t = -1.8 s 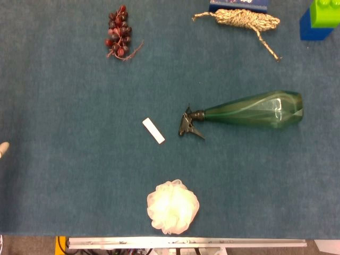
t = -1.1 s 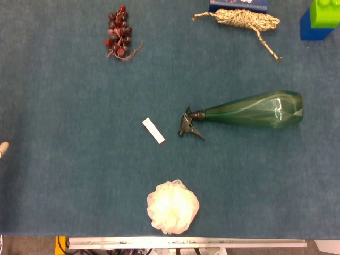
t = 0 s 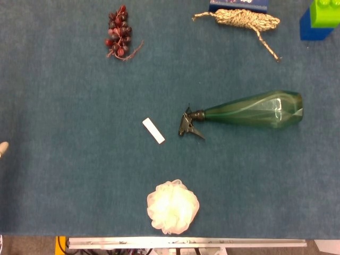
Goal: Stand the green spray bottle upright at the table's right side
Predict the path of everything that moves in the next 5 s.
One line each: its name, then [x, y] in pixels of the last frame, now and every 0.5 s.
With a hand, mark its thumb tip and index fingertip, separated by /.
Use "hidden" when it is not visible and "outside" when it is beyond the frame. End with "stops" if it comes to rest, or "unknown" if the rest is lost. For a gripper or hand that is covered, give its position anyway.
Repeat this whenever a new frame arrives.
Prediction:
right robot hand: outside outside [314, 139]/[307, 99] [274, 134]/[260, 95] [245, 131]/[230, 94] [241, 127]/[227, 91] [240, 128]/[227, 92] [240, 128]/[227, 93] [237, 126]/[226, 97] [234, 127]/[225, 99] [229, 129]/[223, 100]

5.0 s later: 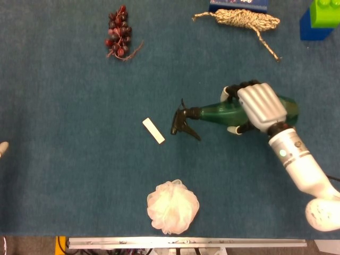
green spray bottle: [242, 114] [241, 120] [267, 124] [283, 123] [289, 122] [292, 122] [292, 127] [299, 128] stops
right robot hand: [229, 129]/[223, 100] [232, 135]/[227, 104] [254, 140]/[253, 107] [277, 134]/[282, 103] [284, 133]/[288, 102] [287, 133]/[291, 104] [286, 139]/[294, 108] [290, 142]/[304, 93] [296, 148]/[319, 93] [307, 155]/[337, 94] outside

